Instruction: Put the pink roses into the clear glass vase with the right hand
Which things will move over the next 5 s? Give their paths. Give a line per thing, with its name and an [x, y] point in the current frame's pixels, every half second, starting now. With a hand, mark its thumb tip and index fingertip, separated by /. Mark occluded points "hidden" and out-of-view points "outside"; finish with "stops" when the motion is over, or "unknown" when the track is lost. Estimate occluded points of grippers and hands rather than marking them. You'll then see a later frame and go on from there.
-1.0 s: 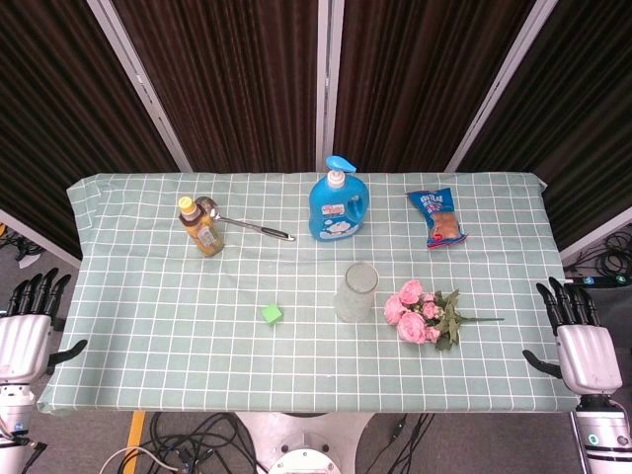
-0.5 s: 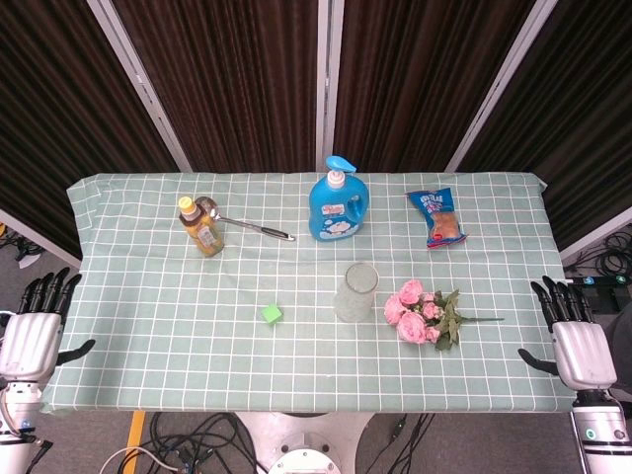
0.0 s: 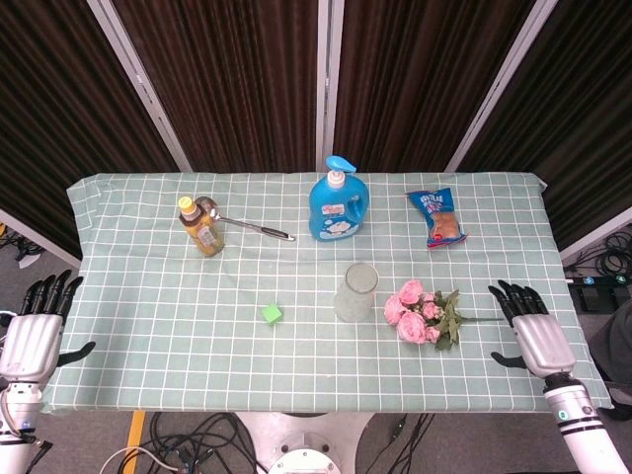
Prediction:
pink rose bouquet: [428, 315] [428, 315] [428, 315] [428, 315] [433, 317] [445, 294] [466, 251] [460, 229] [436, 235] [399, 242] [379, 245]
left robot hand: [94, 344]/[82, 277] [93, 342]/[81, 276] [90, 342]/[78, 276] [84, 343]/[71, 277] [86, 344]/[73, 278] [89, 344]/[77, 278] [92, 344]/[82, 277] [91, 345]/[80, 278] [89, 345]/[78, 279] [81, 343]/[67, 277] [81, 344]/[67, 278]
right robot hand: [493, 354]/[490, 287] [436, 346]/[424, 281] [416, 342]/[401, 282] [413, 338]/[399, 283] [415, 331]/[407, 288] [435, 308]/[429, 260] [452, 263]/[459, 204] [438, 240]/[445, 180] [415, 246]/[421, 187] [380, 254]/[381, 197] [364, 256]/[364, 204]

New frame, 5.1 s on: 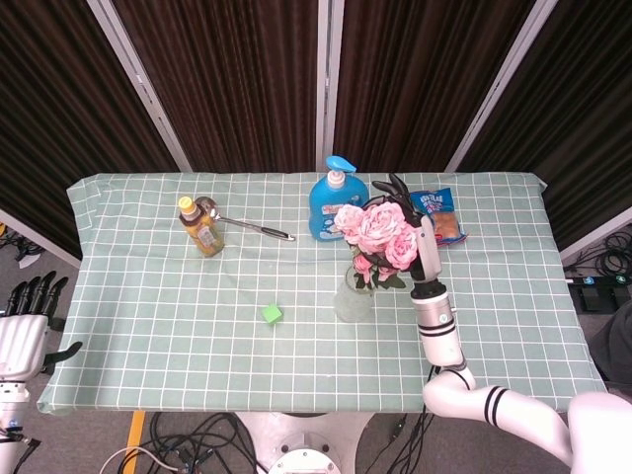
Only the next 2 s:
pink rose bouquet: [376, 245] [363, 254] [355, 256] stops
left robot hand: [81, 344]/[67, 278] [80, 344]/[67, 279] [82, 343]/[70, 278] [86, 342]/[74, 276] [91, 341]/[80, 277]
right robot hand: [361, 256]/[361, 205] [350, 267]/[351, 215] [349, 288]/[352, 202] [393, 291]/[403, 212] [469, 318]/[481, 248]

